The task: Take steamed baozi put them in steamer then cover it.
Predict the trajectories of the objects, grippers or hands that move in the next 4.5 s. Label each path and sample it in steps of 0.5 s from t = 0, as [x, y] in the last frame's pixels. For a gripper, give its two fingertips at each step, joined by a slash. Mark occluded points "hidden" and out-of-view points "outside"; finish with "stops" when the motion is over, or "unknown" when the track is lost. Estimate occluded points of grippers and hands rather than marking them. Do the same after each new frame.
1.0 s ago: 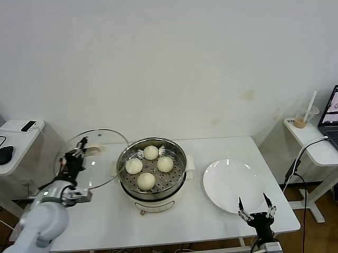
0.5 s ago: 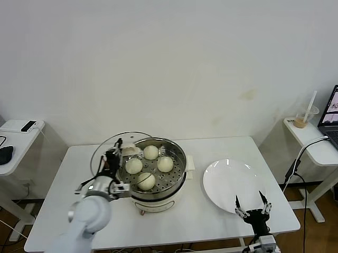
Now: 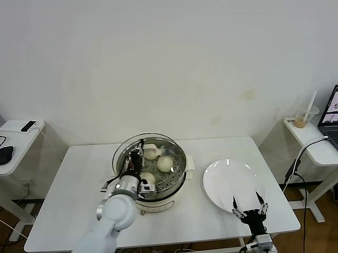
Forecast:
robot's left gripper: [142, 140]/[142, 141] [148, 143]/[148, 145] [150, 145]/[150, 146] [149, 144]/[149, 147] [145, 141]/[147, 153] [139, 142]/[147, 159] [102, 162]/[127, 171] [79, 198]/[105, 198] [75, 216]/[100, 212] [77, 220]/[103, 217]
robot's right gripper: [258, 194]/[236, 197] [256, 195]/[234, 198] [256, 194]/[234, 198] [255, 195]/[233, 198] [254, 195]/[233, 199] [254, 196]/[233, 200] [248, 196]/[227, 200] [244, 200]/[223, 205] [241, 203]/[220, 208] [239, 206]/[218, 212]

